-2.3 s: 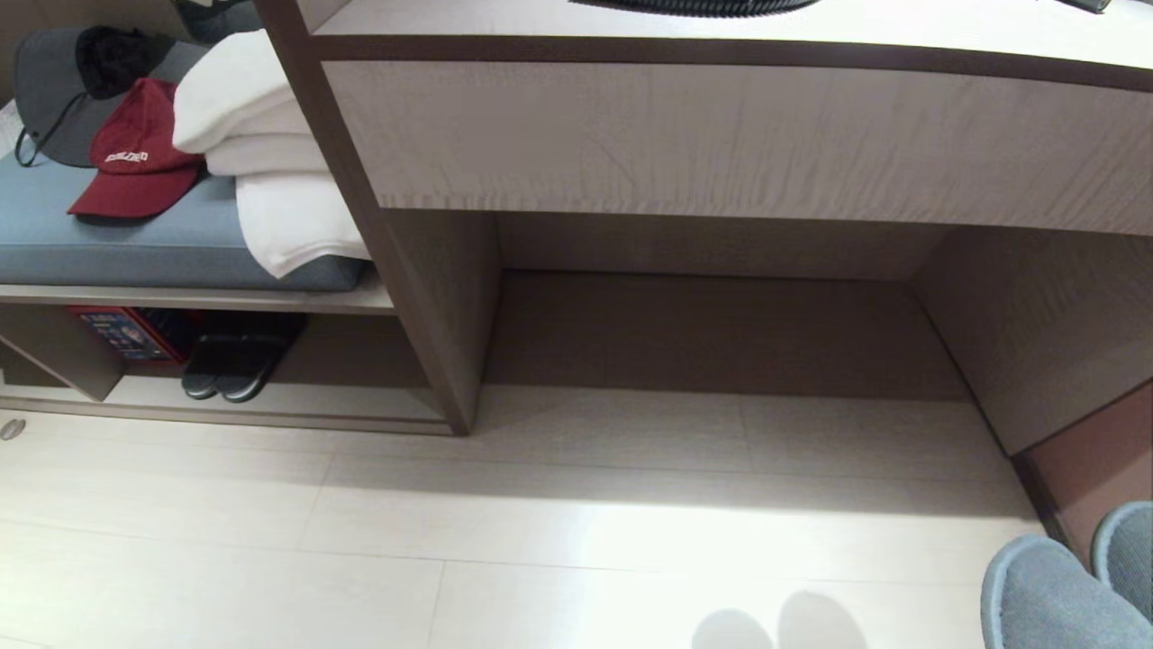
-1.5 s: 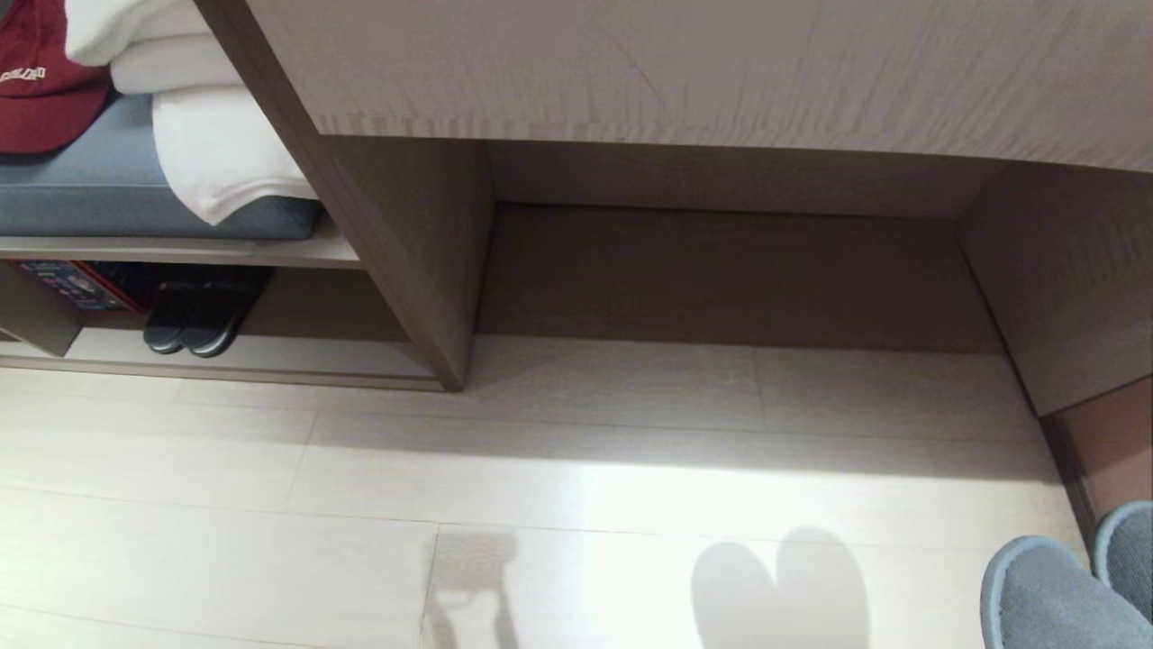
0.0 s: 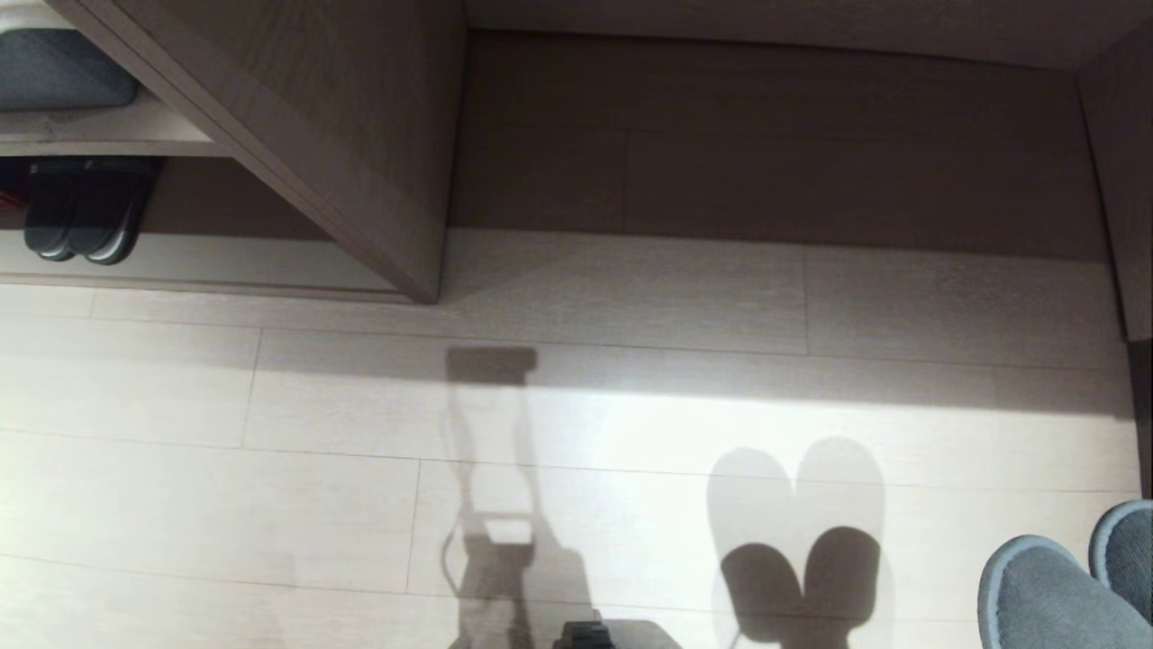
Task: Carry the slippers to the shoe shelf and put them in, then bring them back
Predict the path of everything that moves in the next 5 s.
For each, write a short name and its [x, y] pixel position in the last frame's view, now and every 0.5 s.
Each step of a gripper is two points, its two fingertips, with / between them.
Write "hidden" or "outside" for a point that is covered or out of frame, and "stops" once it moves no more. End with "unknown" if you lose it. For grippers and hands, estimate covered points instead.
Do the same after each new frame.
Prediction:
dark grey slipper: [1054, 613] [1054, 613] [1054, 613] [1051, 613] [1102, 581] [1078, 335] [966, 219] [892, 203] [855, 227] [837, 240] [838, 241]
dark grey slipper: [1130, 562] [1130, 562] [1130, 562] [1128, 562] [1147, 484] [1138, 264] [1058, 190] [1004, 186] [976, 201] [962, 209] [962, 209]
robot's right gripper: outside outside outside outside outside outside [994, 136]/[998, 135] [911, 188]/[925, 188] [865, 234]/[923, 232] [868, 242]/[949, 239] [871, 276]/[963, 272]

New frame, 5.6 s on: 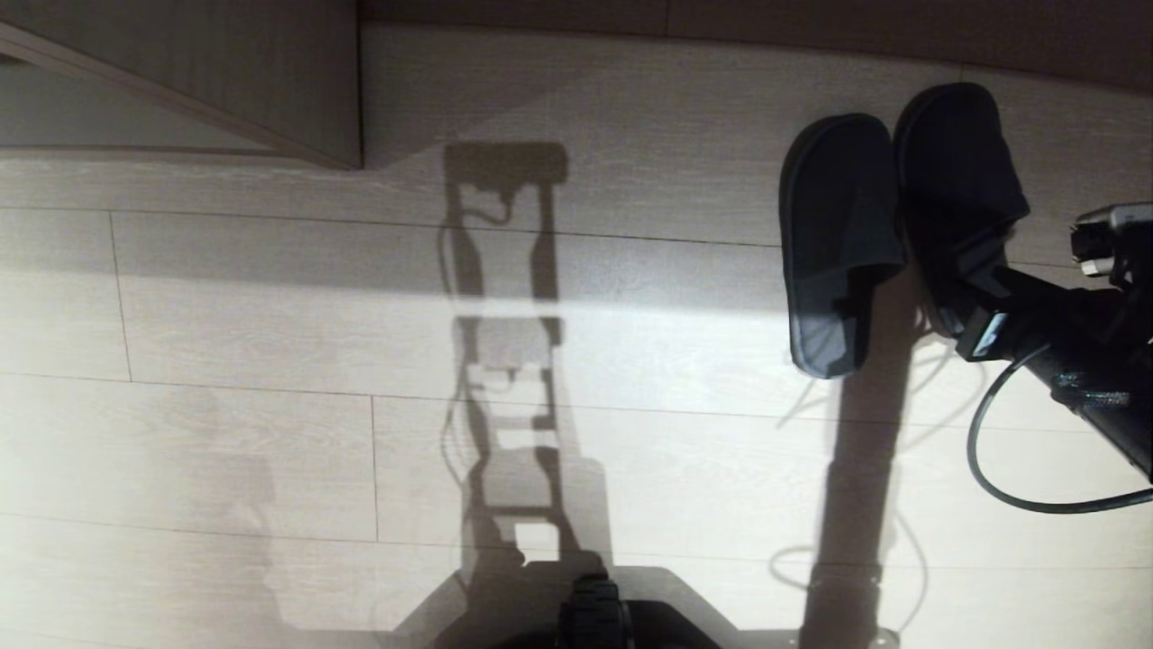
dark grey slipper: [962, 209] [962, 209] [962, 209] [962, 209] [962, 209] [962, 209] [967, 218] [967, 235] [957, 250] stops
robot's right gripper: [950, 273]/[1004, 270] [999, 264]/[1002, 264] [960, 266]/[963, 265] [923, 278]/[926, 278] [969, 252]/[971, 252] [985, 242]/[989, 241] [962, 273]/[965, 273] [934, 283]/[936, 283] [910, 290]/[913, 290] [923, 279]/[926, 278] [971, 271]/[974, 270]

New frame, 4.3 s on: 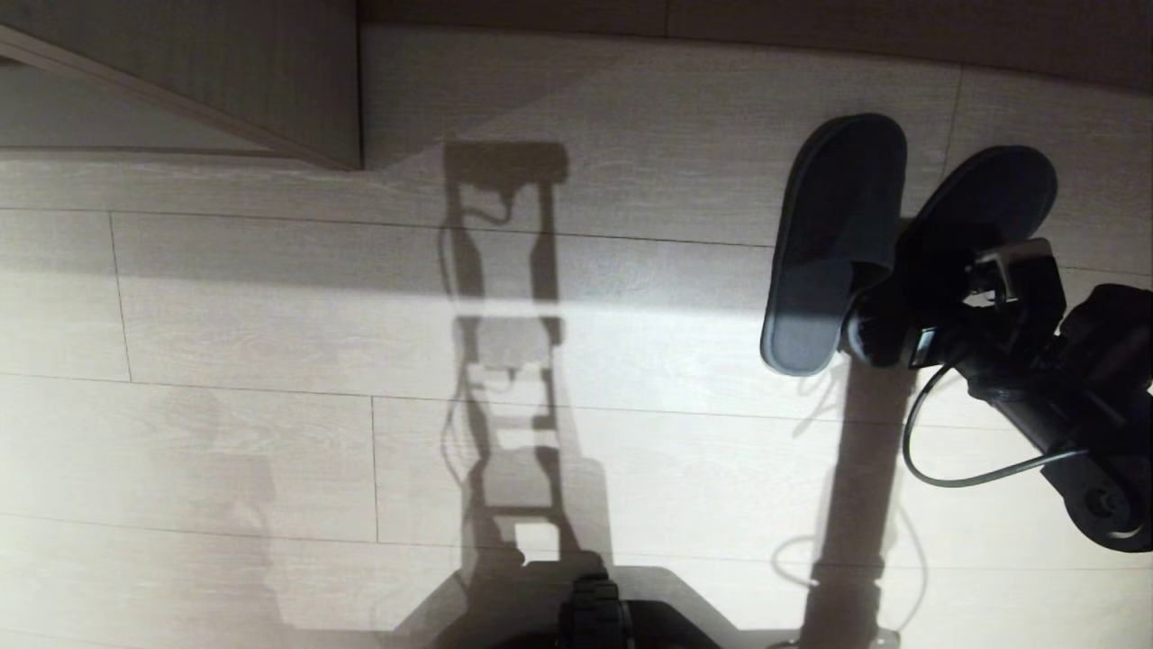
dark grey slipper: [949, 256] [950, 256] [967, 260] [974, 262] stops
robot's right gripper: [915, 287]/[917, 287] [942, 271]/[944, 271] [1005, 274]/[1008, 274] [1015, 286]/[1018, 285] [977, 289]/[980, 289] [923, 315]/[925, 315] [874, 320]/[876, 320] [891, 294]/[893, 293] [1020, 213]/[1024, 212] [1126, 187]/[1130, 186] outside

